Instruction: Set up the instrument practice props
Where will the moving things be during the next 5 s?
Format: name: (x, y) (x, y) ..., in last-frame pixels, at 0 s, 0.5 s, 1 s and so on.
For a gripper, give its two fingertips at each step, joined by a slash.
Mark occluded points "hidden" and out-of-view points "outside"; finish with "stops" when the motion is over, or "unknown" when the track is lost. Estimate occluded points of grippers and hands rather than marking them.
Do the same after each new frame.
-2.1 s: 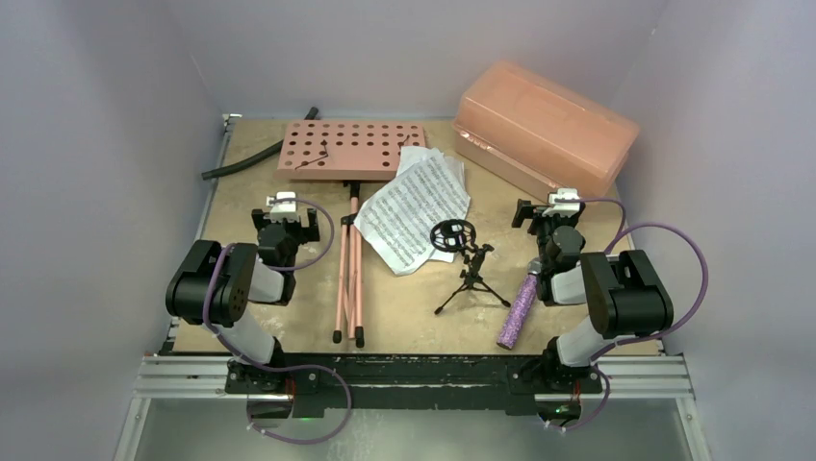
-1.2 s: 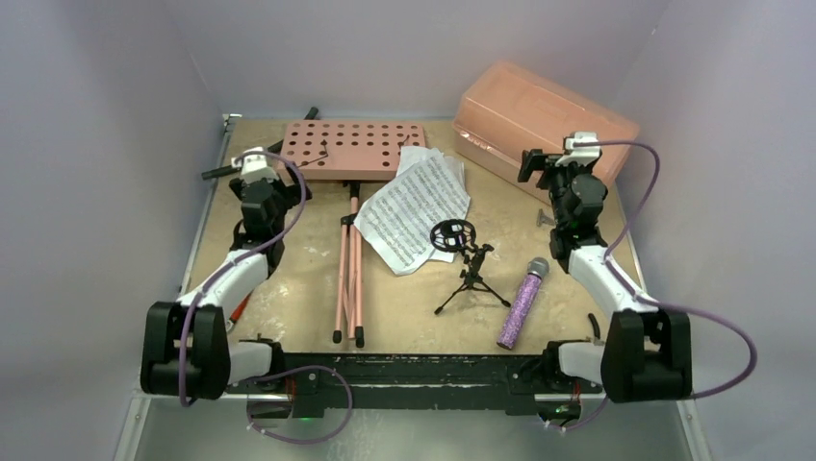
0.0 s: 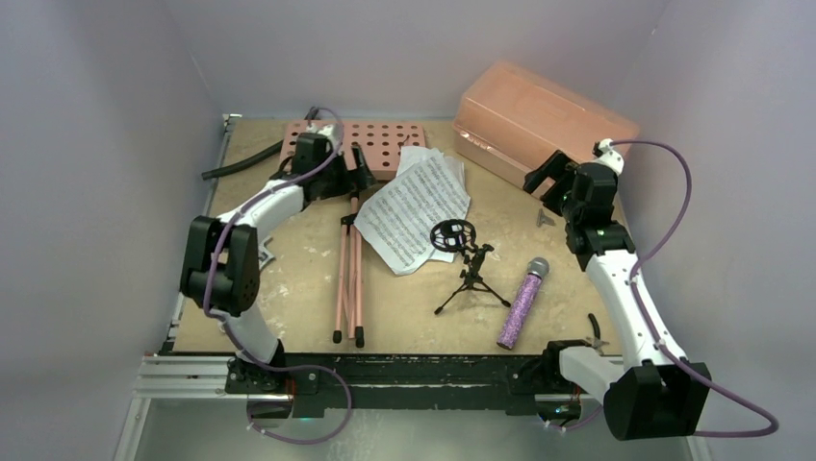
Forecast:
printed sheet music page: (412, 214) (419, 215) (430, 214) (445, 211) (452, 211) (443, 207) (439, 209) (439, 212) (440, 217) stops
white sheet music page: (428, 204) (434, 204) (444, 203) (463, 202) (474, 203) (465, 197) (463, 197) (463, 199) (464, 203) stops
left gripper: (356, 145)/(371, 183) (414, 151)/(424, 188) (448, 161)/(459, 197) (454, 166)/(466, 201) (465, 166)/(476, 206) (466, 143)/(469, 186) (441, 130)/(438, 174) (413, 152)/(413, 197) (403, 165)/(405, 211) (390, 164)/(394, 210) (374, 177)/(380, 221)
right gripper: (525, 186)/(553, 210) (510, 190)/(541, 214) (502, 185)/(535, 210) (499, 172)/(534, 199) (498, 168)/(533, 194) (497, 167)/(530, 192) (479, 168)/(512, 186) (452, 172)/(472, 188) (454, 173)/(455, 207) (467, 179)/(467, 214) (479, 159)/(475, 199)

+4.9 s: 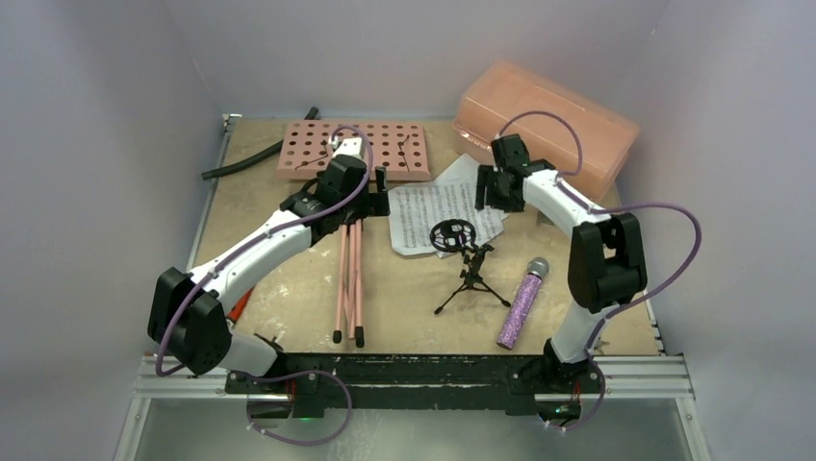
left gripper: (381, 168)/(386, 214) (353, 200)/(362, 239) (354, 223)/(367, 263) (356, 237)/(371, 276) (359, 244)/(372, 283) (361, 237)/(378, 280) (335, 221)/(359, 261) (312, 197)/(345, 234) (310, 191)/(346, 225) (323, 196)/(354, 231) (324, 196)/(354, 232)
right gripper: (481, 169)/(479, 209) (474, 129)/(462, 172) (429, 145)/(416, 190) (405, 154)/(392, 200) (396, 158)/(384, 205) (384, 160)/(374, 208) (370, 163)/(366, 208) (354, 181)/(354, 222) (356, 182)/(355, 220) (349, 197)/(358, 225) (346, 197)/(358, 224)

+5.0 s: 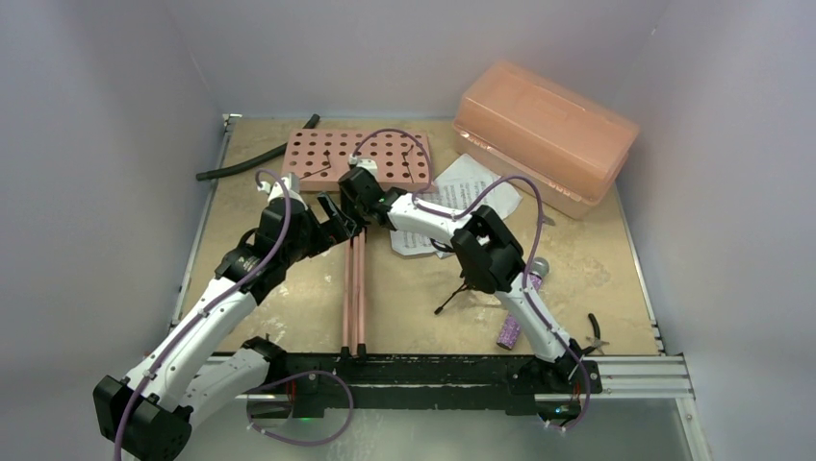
pink music stand: (357, 214) (353, 214) (354, 215) (355, 215) (356, 215) (358, 212) (359, 205) (359, 186) (355, 137) (346, 106) (335, 98)
left gripper: (324, 196)/(354, 232) (329, 204)/(353, 244) (336, 232)/(355, 270) (333, 236)/(359, 271) (329, 236)/(362, 267) (328, 234)/(365, 263) (330, 230)/(369, 258) (333, 220)/(372, 249) (338, 193)/(373, 228) (336, 171)/(370, 207) (334, 163)/(365, 194)
right gripper: (345, 197)/(358, 224) (345, 201)/(359, 225) (349, 203)/(362, 226) (352, 203)/(363, 226) (355, 202)/(363, 226) (356, 197)/(362, 222) (356, 188)/(360, 214) (357, 175)/(359, 202) (360, 153)/(362, 177) (355, 137)/(362, 160) (355, 134)/(365, 157)

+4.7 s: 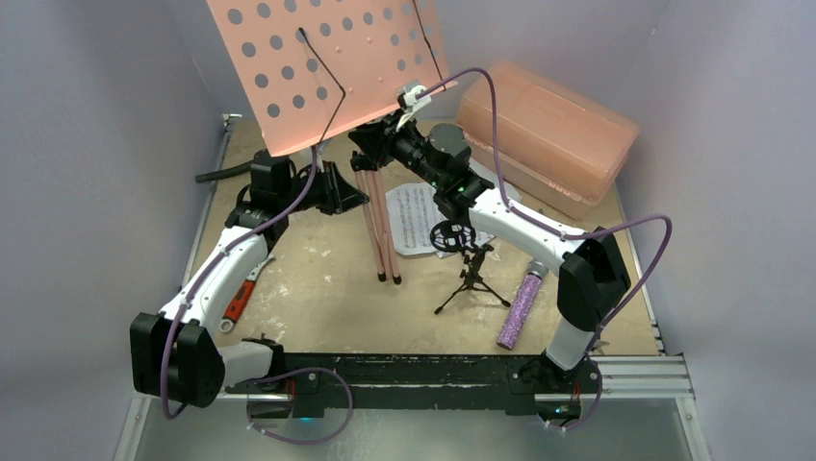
pink music stand: (342, 98) (331, 97) (321, 97) (314, 97) (306, 96) (299, 93) (296, 92) (308, 102) (324, 121) (329, 133) (332, 143)
left gripper: (334, 164)/(369, 200) (335, 163)/(364, 191) (335, 161)/(359, 183) (332, 157)/(355, 177) (328, 154)/(349, 175) (321, 152)/(343, 173) (319, 150)/(341, 172) (317, 164)/(340, 186) (318, 191)/(340, 214) (314, 205)/(334, 231) (307, 207)/(323, 237)
right gripper: (352, 132)/(362, 155) (356, 135)/(366, 157) (360, 137)/(370, 159) (357, 135)/(367, 158) (353, 134)/(363, 155) (348, 131)/(358, 153) (347, 130)/(357, 152) (352, 143)/(362, 166) (369, 158)/(375, 184) (381, 164)/(385, 192) (382, 166)/(386, 195)

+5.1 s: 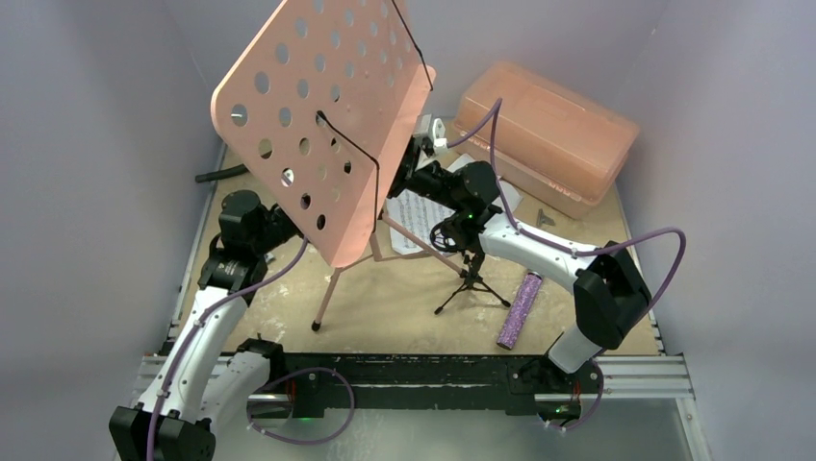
pink music stand: (333, 146) (334, 146) (334, 145) (332, 142) (328, 134) (332, 123) (352, 112) stops
left gripper: (305, 208)/(320, 238) (310, 217)/(322, 251) (318, 226)/(327, 261) (327, 229)/(333, 260) (333, 221)/(341, 247) (342, 209)/(354, 230) (349, 201)/(361, 218) stops
right gripper: (383, 167)/(386, 195) (383, 167)/(386, 195) (383, 167)/(386, 195) (381, 163)/(385, 191) (377, 155)/(381, 182) (375, 147)/(380, 174) (381, 148)/(381, 176) (389, 160)/(373, 193) (400, 170)/(378, 203) (404, 185)/(385, 211) (400, 198)/(386, 218)

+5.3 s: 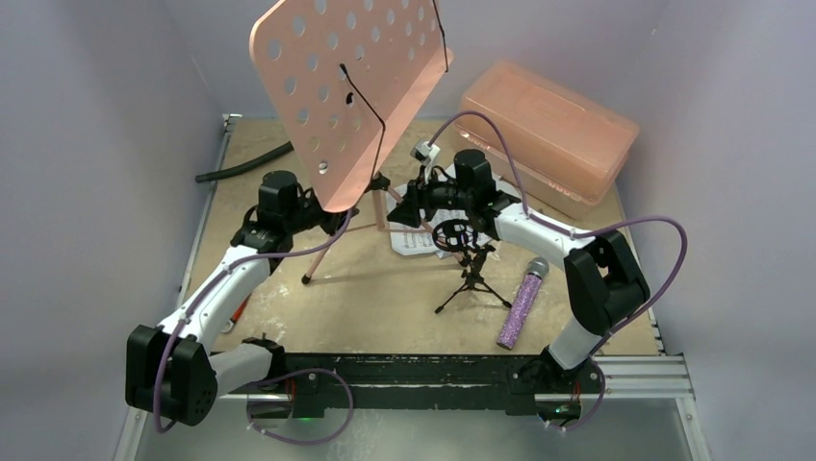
pink music stand: (357, 110) (351, 106) (347, 100) (341, 92) (333, 82) (325, 78) (318, 85) (311, 93) stops
left gripper: (349, 197)/(358, 213) (348, 191)/(355, 206) (350, 189)/(354, 204) (348, 186)/(345, 202) (340, 180)/(330, 199) (334, 176)/(324, 195) (330, 178)/(324, 207) (326, 180)/(325, 219) (332, 199)/(332, 237) (353, 214)/(339, 241) (361, 206)/(344, 230)
right gripper: (398, 202)/(386, 218) (400, 202)/(391, 215) (396, 202)/(387, 214) (389, 198)/(380, 209) (378, 189)/(368, 199) (371, 187)/(355, 207) (370, 193)/(354, 216) (370, 199)/(354, 225) (370, 186)/(357, 213) (359, 154)/(346, 181) (345, 144)/(333, 164)

